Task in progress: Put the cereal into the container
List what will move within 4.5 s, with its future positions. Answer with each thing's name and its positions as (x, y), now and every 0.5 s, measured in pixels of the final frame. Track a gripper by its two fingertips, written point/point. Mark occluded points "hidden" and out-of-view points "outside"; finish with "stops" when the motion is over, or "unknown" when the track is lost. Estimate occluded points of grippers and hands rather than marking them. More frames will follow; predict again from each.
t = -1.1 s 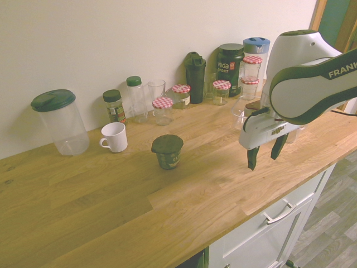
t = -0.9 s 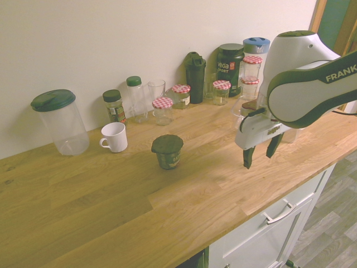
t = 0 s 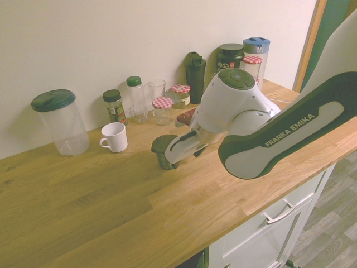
dark green oatmeal cereal cup: (168, 151) (168, 151) (166, 153) (167, 151) (182, 116) (238, 98) (287, 98) (280, 105) (274, 109) (270, 112)
white robot gripper with black fingers: (175, 169)/(195, 156) (161, 164)/(181, 152) (158, 164)/(177, 152) (161, 162)/(178, 152) (176, 127)/(194, 120) (230, 107)/(249, 104) (279, 106)/(297, 105) (272, 114)/(290, 113) (266, 117)/(285, 118) (264, 111)/(284, 112)

